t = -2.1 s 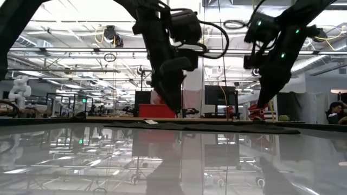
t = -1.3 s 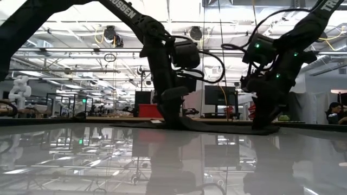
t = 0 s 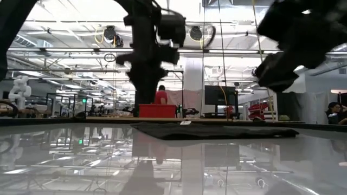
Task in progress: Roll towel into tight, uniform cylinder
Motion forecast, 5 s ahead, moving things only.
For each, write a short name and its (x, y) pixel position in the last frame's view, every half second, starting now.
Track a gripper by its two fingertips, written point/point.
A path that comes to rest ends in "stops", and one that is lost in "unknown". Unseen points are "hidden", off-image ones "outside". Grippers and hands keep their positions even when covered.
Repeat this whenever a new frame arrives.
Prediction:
dark towel with white tag: (214, 131) (214, 131) (216, 132) (220, 132) (220, 133) (218, 133) (219, 133) (224, 133) (242, 135) (245, 136) (246, 136)
robot's left gripper: (151, 101)/(144, 100) (198, 85)/(189, 83) (195, 110)/(185, 108) (149, 132)/(131, 136) (132, 108)/(108, 110) (137, 123)/(120, 133) (136, 142)/(128, 147) (133, 143)/(133, 143) (114, 137)/(114, 137) (155, 100)/(145, 94) (169, 139)/(153, 143)
robot's right gripper: (271, 72)/(261, 83) (304, 115)/(285, 113) (296, 136)/(281, 132) (292, 135)/(292, 135) (293, 131)/(293, 131) (286, 129)/(286, 129) (286, 129)/(286, 129) (305, 128)/(305, 128) outside (346, 128)/(346, 128) (344, 128)/(344, 129)

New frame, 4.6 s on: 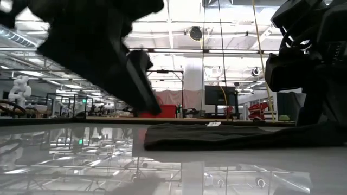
robot's left gripper: (162, 108)/(149, 104) (167, 141)/(151, 144) (172, 145)/(172, 145) (156, 151)/(156, 150) (146, 156)/(146, 155) (149, 154)/(149, 154) (151, 153)/(151, 153) (156, 150)/(156, 150) (158, 149)/(158, 149) (144, 148)/(144, 148) (142, 146)/(142, 146)
robot's right gripper: (346, 128)/(346, 128) (343, 129)/(343, 129) (343, 129)/(343, 129) (343, 133)/(343, 133) (331, 140)/(331, 140) (322, 112)/(315, 125) outside/(340, 111) outside/(330, 123) outside/(336, 149) outside outside

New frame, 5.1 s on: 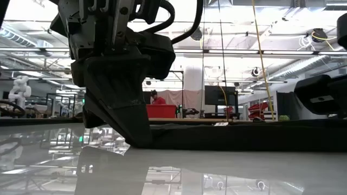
robot's left gripper: (143, 146)/(143, 146) (152, 140)/(152, 140) (161, 133)/(161, 133) (170, 123)/(170, 123) (156, 140)/(156, 140) (154, 142)/(154, 141) (132, 149)/(132, 149) (147, 129)/(150, 113) (149, 37)/(135, 13) (153, 85)/(128, 67) (161, 108)/(130, 98)

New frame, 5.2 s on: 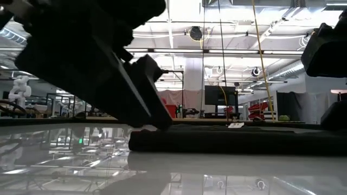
dark towel with white tag: (248, 141) (252, 141) (254, 140) stops
robot's left gripper: (171, 122)/(145, 118) (162, 158)/(158, 160) (162, 161)/(162, 161) (181, 151)/(181, 150) (182, 149)/(182, 149) (180, 150)/(180, 150) (176, 150)/(176, 150) stops

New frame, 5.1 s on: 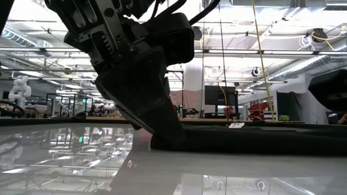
dark towel with white tag: (256, 140) (258, 137) (253, 130) (249, 133) (252, 130) (254, 126) (253, 128) (251, 130) (250, 132) (252, 132) (253, 131)
robot's left gripper: (179, 144)/(179, 144) (177, 141)/(177, 141) (157, 128)/(157, 128) (139, 148)/(139, 148) (150, 135)/(150, 134) (140, 127)/(140, 125) (143, 130)/(143, 128) (163, 129)/(163, 127) (169, 128)/(169, 126) (172, 127)/(172, 126) (171, 127)/(172, 125)

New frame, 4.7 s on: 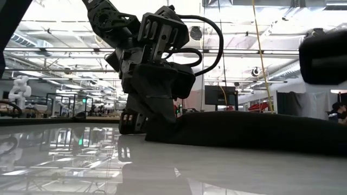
dark towel with white tag: (253, 132) (253, 130) (248, 136) (249, 122) (234, 135) (235, 135) (235, 133) (235, 131) (234, 129) stops
robot's left gripper: (172, 127)/(172, 125) (171, 127)/(172, 125) (145, 138)/(145, 136) (134, 136)/(134, 134) (131, 138)/(131, 136) (136, 136)/(137, 134) (155, 138)/(156, 137) (181, 136)/(182, 135) (162, 144)/(163, 143) stops
robot's right gripper: outside outside outside outside outside outside (291, 142)/(289, 142) (254, 144)/(254, 143) (247, 140)/(248, 141) (267, 73)/(259, 80) (314, 70)/(295, 76)

